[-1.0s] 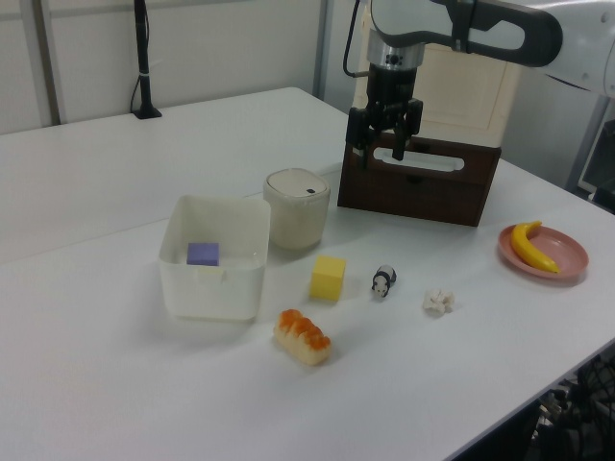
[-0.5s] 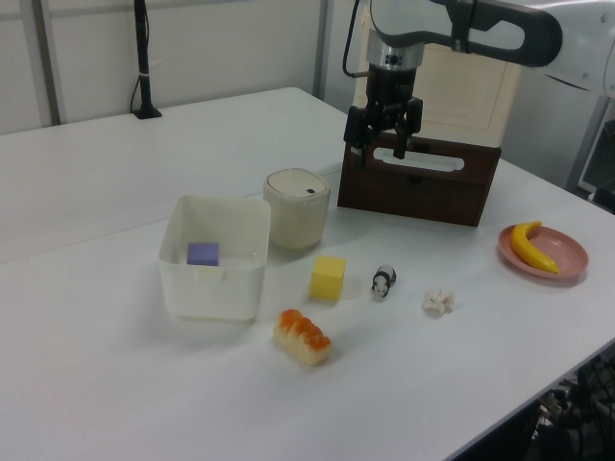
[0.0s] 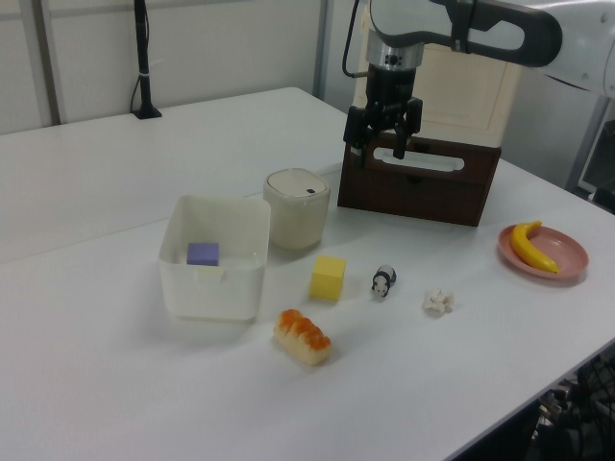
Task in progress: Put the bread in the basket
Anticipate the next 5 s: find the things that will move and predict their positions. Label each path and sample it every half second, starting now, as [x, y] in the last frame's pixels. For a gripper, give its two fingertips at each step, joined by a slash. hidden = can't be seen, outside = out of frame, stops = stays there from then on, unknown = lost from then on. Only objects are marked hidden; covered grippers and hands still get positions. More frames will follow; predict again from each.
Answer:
bread roll with orange top: [303, 337] [303, 337] [303, 337] [303, 337] [303, 337] [303, 337] [303, 337] [303, 337] [303, 337] [303, 336] [315, 305]
gripper: [398, 158]/[361, 167] [394, 160]/[357, 169] [394, 160]/[357, 169] [394, 160]/[357, 170] [394, 161]/[357, 170] [392, 164]/[355, 174] [372, 192]/[337, 206] [348, 238]/[315, 256] [325, 291]/[294, 315] [311, 327]/[293, 343] [321, 300]/[317, 304]

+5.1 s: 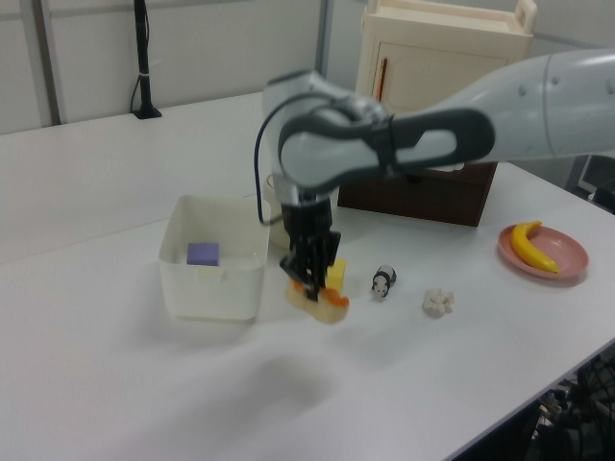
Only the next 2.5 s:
bread roll with orange top: [317, 300] [285, 222] [239, 276] stops
gripper: [319, 294]/[314, 297] [287, 216]/[282, 216] [267, 233]/[237, 228] [299, 213]/[254, 209] [362, 200]/[323, 210] [411, 162]/[372, 168]

